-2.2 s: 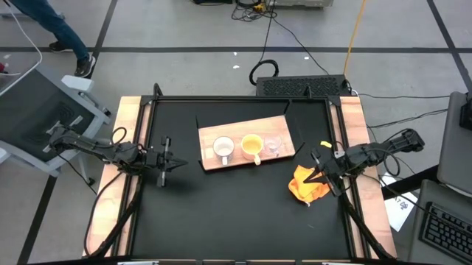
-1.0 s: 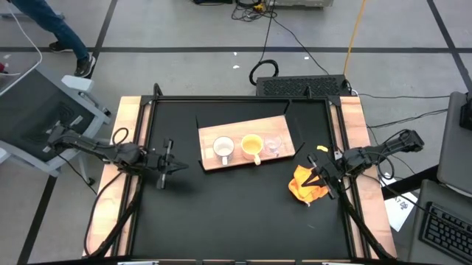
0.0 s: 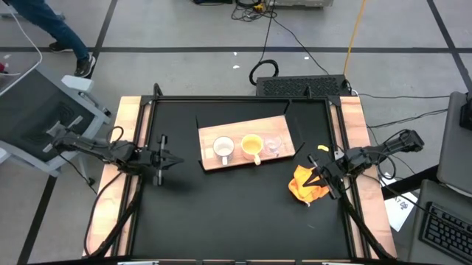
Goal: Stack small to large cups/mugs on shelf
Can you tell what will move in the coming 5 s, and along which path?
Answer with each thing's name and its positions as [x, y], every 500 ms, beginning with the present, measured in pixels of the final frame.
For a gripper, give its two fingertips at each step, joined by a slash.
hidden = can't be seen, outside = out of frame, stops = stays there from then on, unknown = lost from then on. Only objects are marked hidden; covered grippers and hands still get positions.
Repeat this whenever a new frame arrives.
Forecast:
left gripper: [184, 161]/[184, 160] [184, 165]/[184, 163] [186, 168]/[186, 167] [186, 169]/[186, 168] stops

